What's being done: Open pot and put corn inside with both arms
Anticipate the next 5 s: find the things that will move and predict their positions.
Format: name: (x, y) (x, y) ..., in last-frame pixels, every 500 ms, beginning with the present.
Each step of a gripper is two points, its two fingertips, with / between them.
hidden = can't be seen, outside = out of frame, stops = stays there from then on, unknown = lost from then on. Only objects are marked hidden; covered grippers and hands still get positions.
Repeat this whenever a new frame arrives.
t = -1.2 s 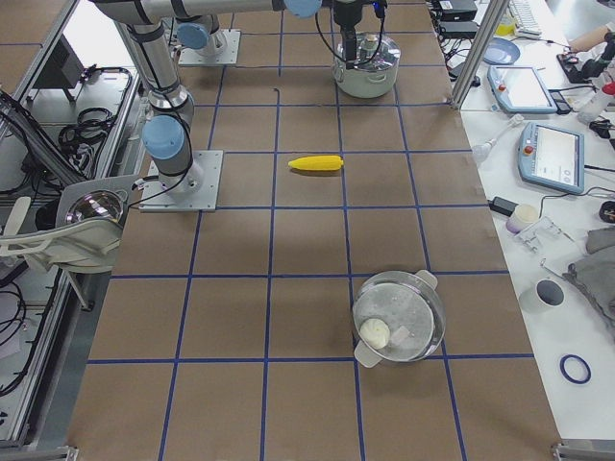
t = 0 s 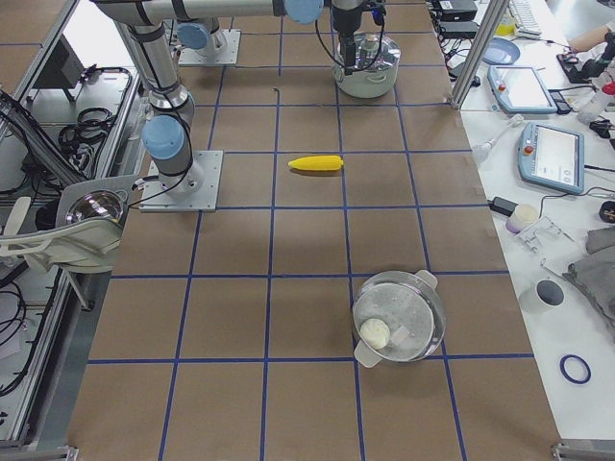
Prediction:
yellow corn cob: (316, 163) (316, 163) (316, 163) (316, 163) (316, 163) (316, 163) (316, 163) (316, 163) (320, 159) (327, 149) (350, 110)
glass pot lid: (369, 49) (369, 49) (369, 49) (369, 49) (369, 49) (369, 49) (371, 47) (373, 45) (372, 28) (370, 10) hidden
robot's left gripper: outside outside outside outside (363, 10)/(369, 23) (368, 31)/(373, 44) (369, 36)/(374, 48) (371, 38)/(374, 45) (379, 12)/(382, 19) outside/(370, 5) (352, 11)/(351, 17)
robot's right gripper: (345, 55)/(348, 74) (344, 58)/(348, 77) (353, 64)/(356, 83) (356, 109)/(357, 129) (340, 142)/(339, 161) (333, 150)/(333, 169) (326, 154)/(326, 173) (324, 156)/(324, 173) (325, 160)/(326, 171) (337, 147)/(338, 154) (361, 106)/(363, 112)

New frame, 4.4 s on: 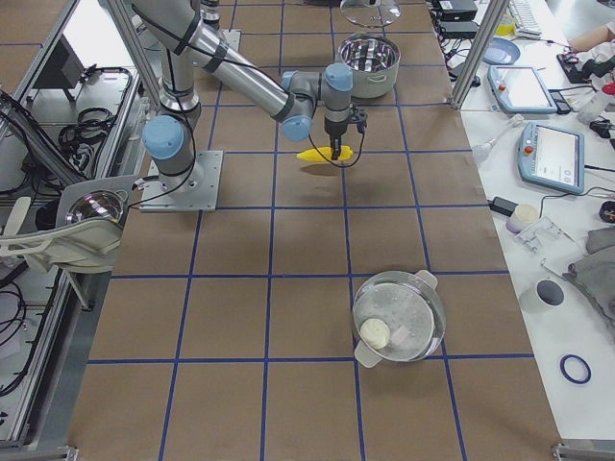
yellow corn cob: (325, 154) (348, 115) (364, 84) (367, 72) (370, 60) stops
glass pot lid: (370, 10) hidden hidden hidden (332, 35) stops
robot's left gripper: outside/(372, 6) (354, 9)/(353, 15) (343, 21)/(342, 27) (337, 22)/(336, 28) (338, 21)/(337, 29) (339, 10)/(337, 20) outside outside outside outside outside
robot's right gripper: (335, 150)/(336, 157) (359, 110)/(360, 117) (380, 70)/(381, 77) (384, 42)/(385, 49) (379, 42)/(379, 50) (378, 37)/(378, 52) (378, 32)/(381, 47) (370, 44)/(374, 61) (353, 51)/(359, 68) (354, 56)/(361, 73) (347, 57)/(352, 75)

